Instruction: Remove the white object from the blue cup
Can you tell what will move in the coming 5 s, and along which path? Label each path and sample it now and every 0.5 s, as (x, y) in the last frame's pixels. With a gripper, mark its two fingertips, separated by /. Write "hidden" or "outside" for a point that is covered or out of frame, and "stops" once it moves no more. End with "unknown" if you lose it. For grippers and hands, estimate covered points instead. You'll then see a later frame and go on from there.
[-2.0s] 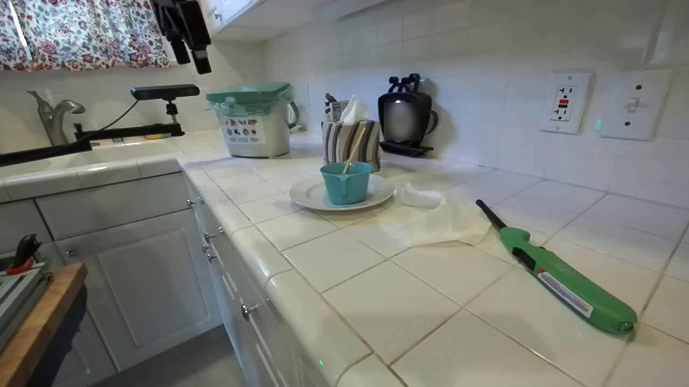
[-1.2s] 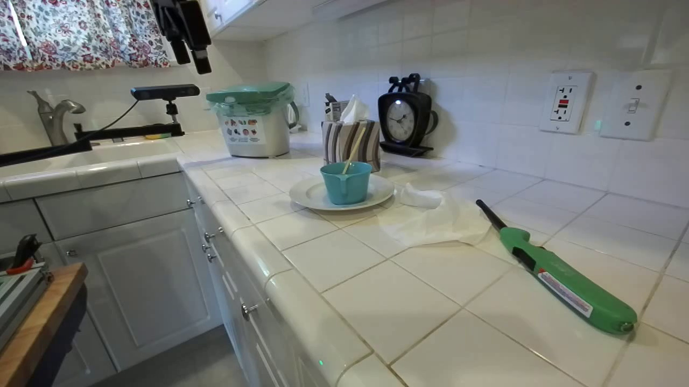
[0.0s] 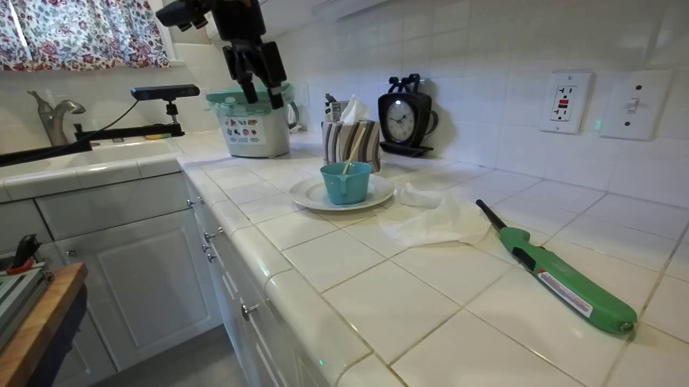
gripper: (278, 107)/(255, 103) (312, 123)/(284, 122) (335, 143)/(305, 141) (357, 156)/(327, 153) (354, 163)/(325, 158) (361, 166)/(332, 161) (368, 160)/(340, 156) (364, 161)/(347, 159) (357, 169)/(339, 166) (352, 174)/(337, 171) (357, 182)/(341, 178)

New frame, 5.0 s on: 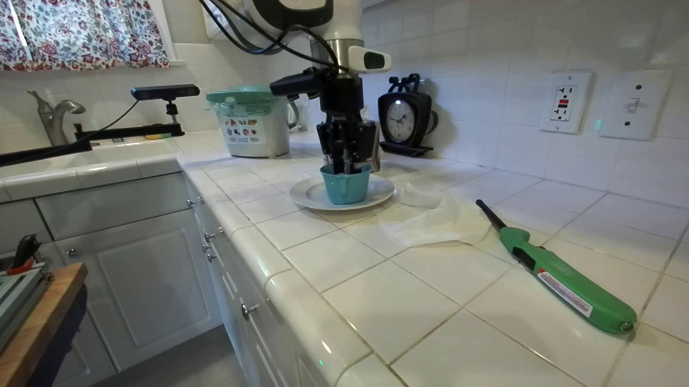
gripper: (357, 182)/(341, 178) (358, 180)/(345, 177) (356, 171)/(355, 171) (358, 172)/(353, 171) (367, 163)/(346, 160) (354, 163)/(340, 160) (348, 164)/(340, 160) (348, 167)/(341, 163) (350, 168)/(343, 164) (351, 172)/(345, 168) (351, 174)/(347, 171)

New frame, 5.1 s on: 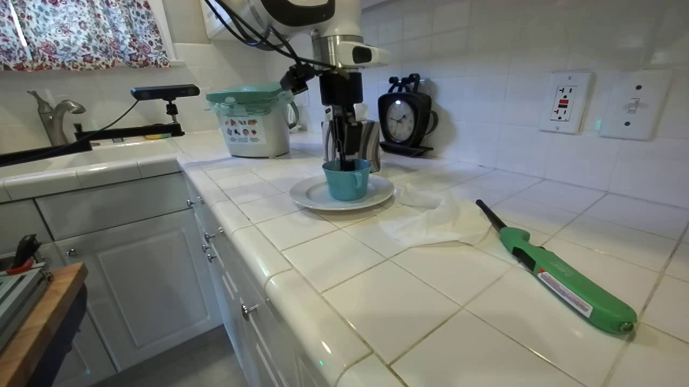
white coffee pod: hidden hidden hidden (353, 164) (362, 145) (399, 141) (439, 155) (457, 164) (457, 164) (453, 171) (449, 178)
gripper: (351, 173)/(348, 171) (352, 171)/(352, 170) (353, 169)/(353, 169) (357, 153)/(357, 153) (366, 133)/(365, 133) (400, 123)/(399, 123) (444, 141)/(444, 141) (452, 149)/(452, 150) (452, 148)/(451, 149) (446, 157)/(446, 158) (443, 164)/(443, 165)

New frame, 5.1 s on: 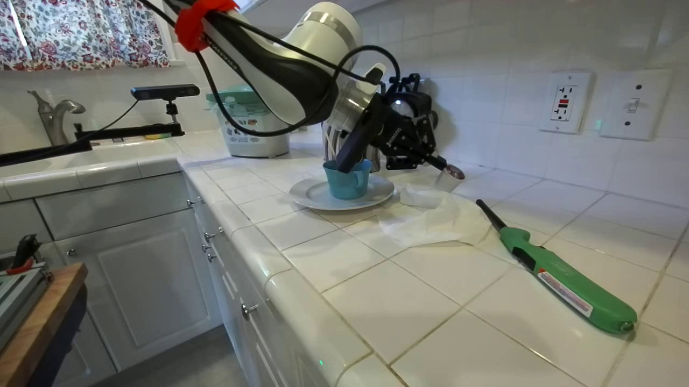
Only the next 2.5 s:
gripper: (443, 165)/(442, 165) (440, 170)/(440, 171) (441, 164)/(432, 174) (440, 143)/(411, 170) (408, 172)/(373, 192) (400, 105)/(369, 130)

